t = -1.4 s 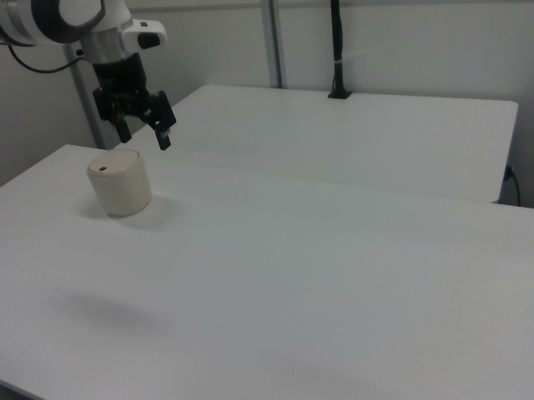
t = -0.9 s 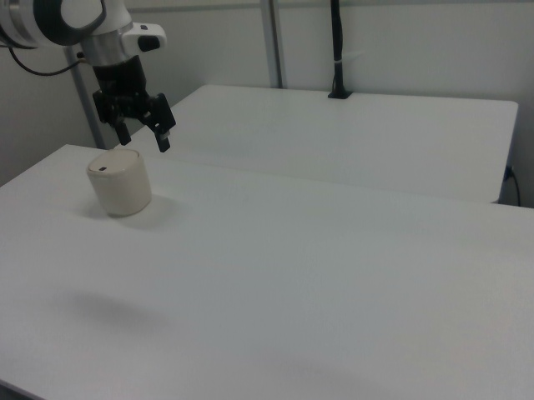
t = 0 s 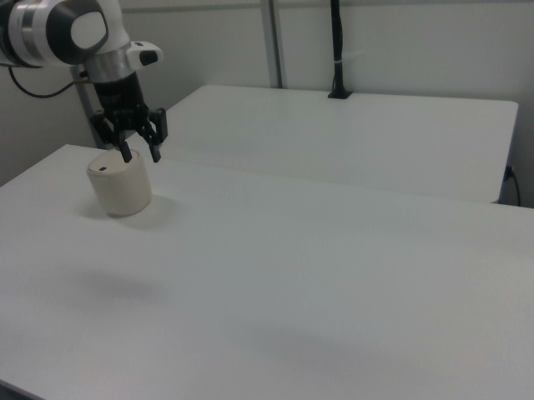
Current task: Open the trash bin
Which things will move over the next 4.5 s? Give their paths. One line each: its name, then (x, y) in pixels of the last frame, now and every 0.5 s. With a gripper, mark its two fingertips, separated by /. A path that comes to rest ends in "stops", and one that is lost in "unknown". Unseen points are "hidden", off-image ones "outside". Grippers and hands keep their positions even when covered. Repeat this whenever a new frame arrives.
cream trash bin lid: (114, 161) (114, 161) (114, 161) (114, 161) (114, 160) (114, 160) (115, 156) (118, 141) (119, 137) (119, 137)
gripper: (158, 160)/(130, 161) (122, 141)/(122, 141) (108, 146)/(108, 146) (108, 164)/(107, 164) (101, 165)/(100, 165) (101, 166)/(101, 166) (100, 152)/(100, 151) (111, 130)/(111, 129) (112, 134)/(110, 133) (133, 146)/(109, 134)

